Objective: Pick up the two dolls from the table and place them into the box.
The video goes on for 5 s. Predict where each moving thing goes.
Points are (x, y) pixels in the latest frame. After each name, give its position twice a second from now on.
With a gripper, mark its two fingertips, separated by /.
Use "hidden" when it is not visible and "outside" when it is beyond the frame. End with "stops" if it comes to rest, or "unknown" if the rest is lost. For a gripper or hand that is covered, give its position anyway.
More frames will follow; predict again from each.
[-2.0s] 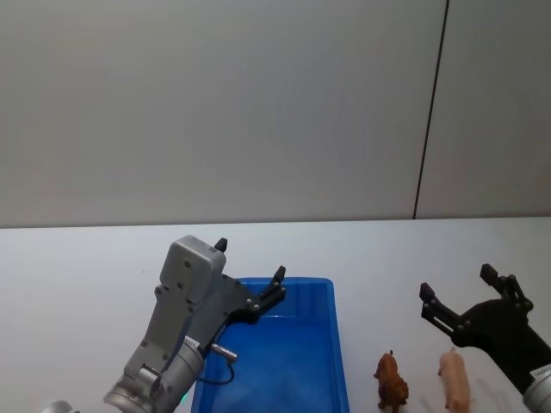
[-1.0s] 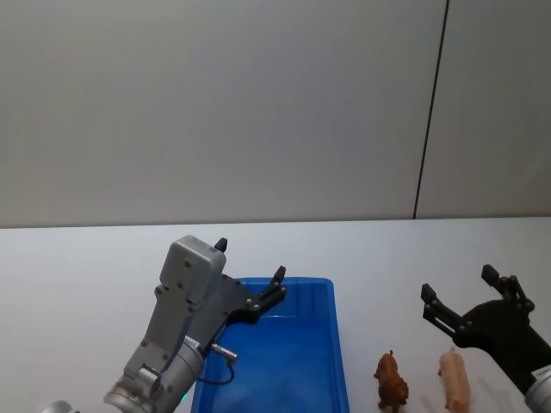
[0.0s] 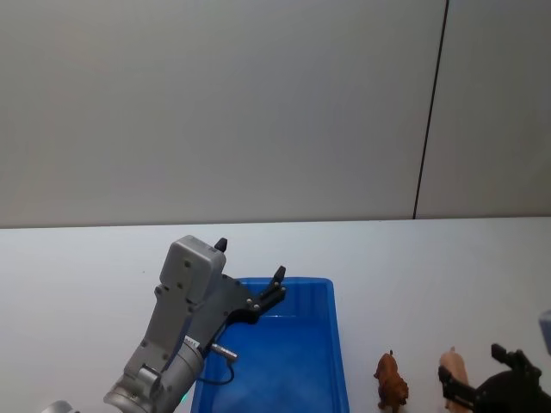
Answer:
pink toy pig: (455, 382) (451, 380) (448, 373) (448, 350) (412, 332) (367, 314) (311, 316) (243, 367) (232, 369) stops
robot's right gripper: (442, 374)/(491, 353) (422, 400)/(468, 378) (421, 398)/(449, 385) (434, 368)/(451, 360) (415, 324)/(433, 314) (361, 311)/(376, 300) (305, 325)/(322, 310) (281, 341)/(315, 308) (312, 341)/(351, 305) (351, 356)/(392, 323) (368, 376)/(410, 343)

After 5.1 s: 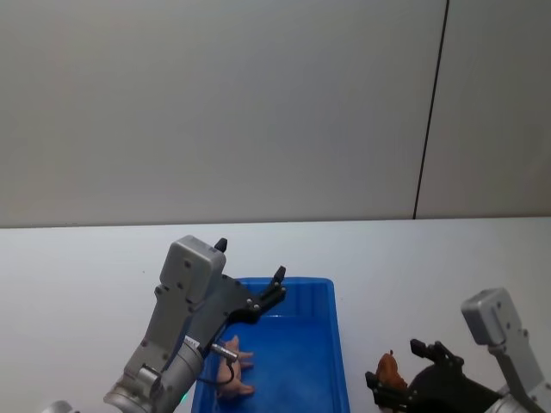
brown toy lion: (392, 382) (390, 371) (389, 360) (387, 348) (373, 298) (344, 307) (308, 355) (283, 382) stops
robot's left gripper: (224, 240)/(279, 267) (223, 240)/(279, 267) (223, 240)/(279, 267) (223, 240)/(279, 267) (223, 240)/(279, 267) (223, 240)/(279, 267) (223, 240)/(279, 267) (223, 240)/(279, 267) (222, 240)/(278, 267) (180, 255)/(237, 280) (121, 304)/(181, 322)
robot's right gripper: (369, 379)/(412, 347) (369, 395)/(406, 367) (374, 395)/(394, 379) (383, 363)/(400, 351) (371, 307)/(389, 293) (338, 303)/(355, 289) (305, 332)/(336, 304) (327, 339)/(366, 303) (361, 347)/(401, 312) (371, 351)/(411, 316) (374, 352)/(414, 317)

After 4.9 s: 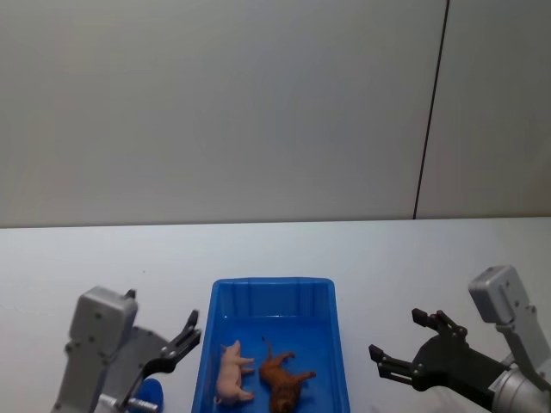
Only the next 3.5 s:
round blue toy: (145, 398) (145, 398) (145, 398) (145, 398) (144, 396) (150, 383) (180, 333) (199, 304)
robot's left gripper: (129, 295)/(189, 314) (106, 334)/(165, 351) (112, 356)/(168, 373) (120, 371)/(173, 388) (127, 381)/(169, 397) (132, 370)/(158, 382) (155, 317)/(177, 328) (221, 273)/(252, 293)

